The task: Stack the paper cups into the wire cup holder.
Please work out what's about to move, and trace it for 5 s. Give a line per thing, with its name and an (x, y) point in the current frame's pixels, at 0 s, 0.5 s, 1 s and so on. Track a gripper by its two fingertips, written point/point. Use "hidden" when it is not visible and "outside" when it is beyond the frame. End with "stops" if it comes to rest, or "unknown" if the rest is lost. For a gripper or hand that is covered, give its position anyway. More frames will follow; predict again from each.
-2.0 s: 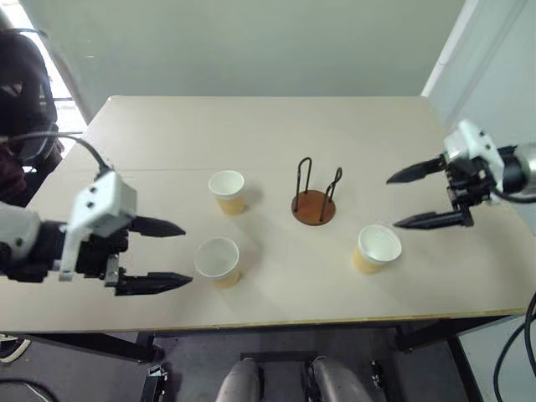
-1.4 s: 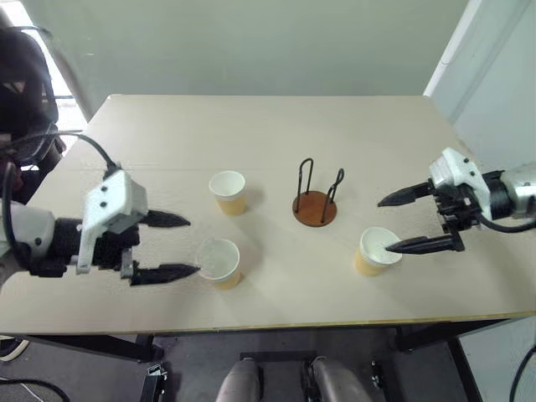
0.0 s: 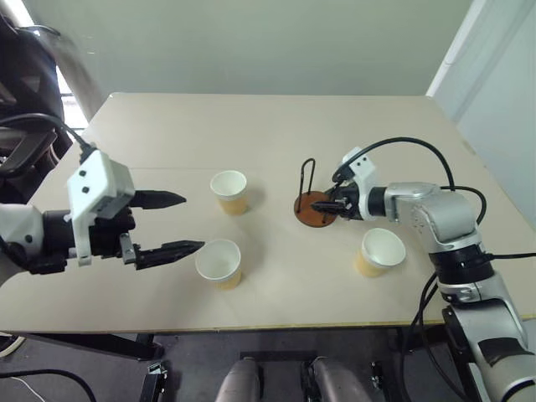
wire cup holder with wooden base: (317, 196) (316, 207) (298, 256) (293, 262) stops
yellow and white paper cup: (379, 252) (379, 252) hidden (378, 253) (378, 253) (379, 253) (379, 253) (380, 253) (377, 246) (355, 201) (317, 180)
left gripper: (187, 200)/(205, 243) (184, 199)/(203, 242) (190, 200)/(207, 244) (193, 205)/(208, 249) (197, 212)/(209, 257) (201, 214)/(209, 259) (212, 228)/(212, 276) (212, 226)/(211, 276) (208, 214)/(211, 266) (198, 214)/(203, 266) (191, 215)/(198, 267)
right gripper: (317, 199)/(311, 205) (317, 206)/(314, 211) (303, 255)/(301, 261) (298, 257)/(299, 274) (305, 245)/(310, 279) (342, 225)/(350, 267) (380, 241)/(389, 285) (373, 256)/(378, 293) (377, 254)/(372, 266) (369, 206)/(357, 223) (338, 182)/(324, 204)

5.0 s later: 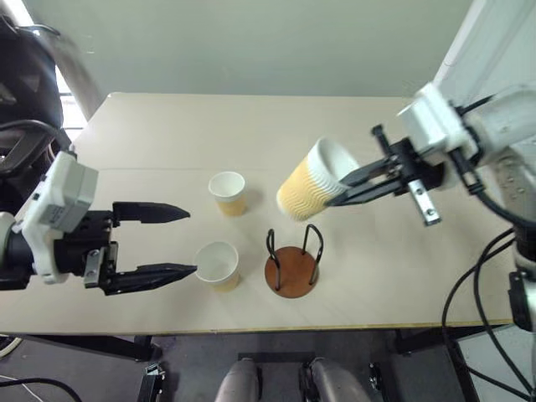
wire cup holder with wooden base: (294, 262) (294, 262) (294, 262) (294, 262) (289, 265) (291, 265) (293, 266) (299, 269) (304, 271) (308, 271) (308, 271)
yellow and white paper cup: (317, 180) (307, 218) (303, 227) (298, 249) (290, 259) (293, 259) (295, 260) (301, 261) (306, 263) (311, 262) (312, 261)
yellow and white paper cup: (219, 264) (219, 264) (219, 264) (219, 264) (213, 267) (215, 264) (228, 253) (263, 236) (297, 219) (310, 231) (311, 236)
yellow and white paper cup: (229, 192) (229, 192) (229, 192) (229, 192) (224, 193) (227, 193) (229, 194) (233, 195) (238, 196) stops
left gripper: (191, 215)/(198, 267) (193, 220)/(201, 274) (193, 222)/(201, 276) (197, 251)/(197, 304) (212, 260)/(200, 309) (218, 267)/(210, 297) (227, 262)/(231, 273) (258, 242)/(261, 256) (288, 222)/(291, 239) (300, 233)/(301, 251) (301, 239)/(302, 255)
right gripper: (338, 182)/(324, 204) (321, 223)/(315, 240) (315, 232)/(310, 248) (342, 194)/(354, 235) (377, 177)/(391, 230) (388, 180)/(398, 236) (405, 177)/(410, 235) (435, 168)/(433, 229) (465, 159)/(456, 222) (465, 160)/(453, 223) (459, 167)/(446, 228)

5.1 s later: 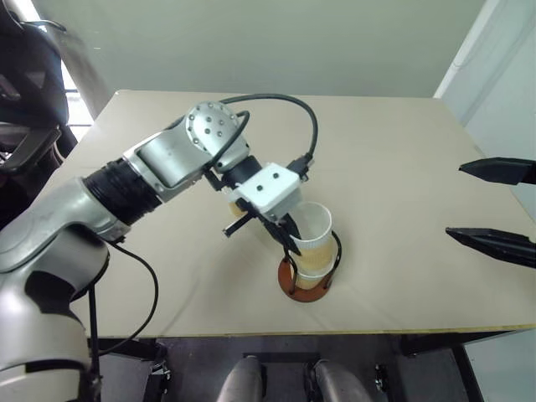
yellow and white paper cup: (311, 236) (312, 255) (316, 256) (314, 255) stops
yellow and white paper cup: (241, 196) (241, 196) (246, 195) (243, 194) (239, 193) (247, 190) (247, 193) (244, 194) (246, 186) (268, 160) (318, 205)
left gripper: (301, 240)/(301, 255) (339, 221)/(299, 262) (260, 174)/(252, 209) (256, 178)/(252, 203) (249, 179)/(248, 193) (241, 170)/(240, 189) (241, 176)/(236, 210) (247, 194)/(243, 217) (249, 198)/(249, 206) (266, 169)/(269, 178) (308, 209)/(312, 228)
right gripper: (458, 168)/(445, 229) (459, 168)/(444, 229) (450, 164)/(438, 224) (455, 161)/(443, 220) (456, 161)/(444, 221) (454, 162)/(441, 221) (450, 162)/(438, 219) (454, 167)/(441, 225) (460, 169)/(447, 229) (480, 157)/(467, 223) (508, 156)/(491, 228)

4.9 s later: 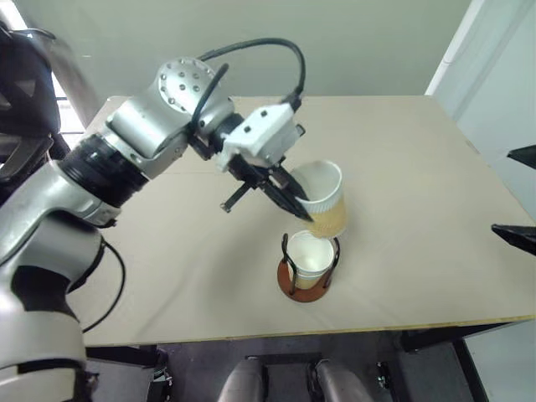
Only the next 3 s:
wire cup holder with wooden base: (307, 269) (309, 269) (308, 269) (303, 269) (305, 269) (299, 263) (295, 261)
yellow and white paper cup: (309, 261) (312, 261) (311, 262) (306, 263) (307, 262) (302, 257) (296, 255)
yellow and white paper cup: (310, 256) (313, 256) (312, 256) (307, 258) (308, 257) (303, 252) (297, 250)
yellow and white paper cup: (319, 199) (316, 229) (314, 241) (308, 250) (309, 252) (303, 247) (297, 245)
left gripper: (309, 202)/(313, 222) (308, 233)/(305, 248) (305, 227)/(294, 244) (260, 162)/(259, 196) (189, 155)/(208, 186) (154, 173)/(187, 195) (129, 173)/(170, 189)
right gripper: (507, 155)/(491, 227) (512, 163)/(490, 232) (508, 174)/(484, 239) (487, 189)/(467, 239) (466, 197)/(450, 237) (428, 171)/(416, 207) (405, 159)/(389, 191)

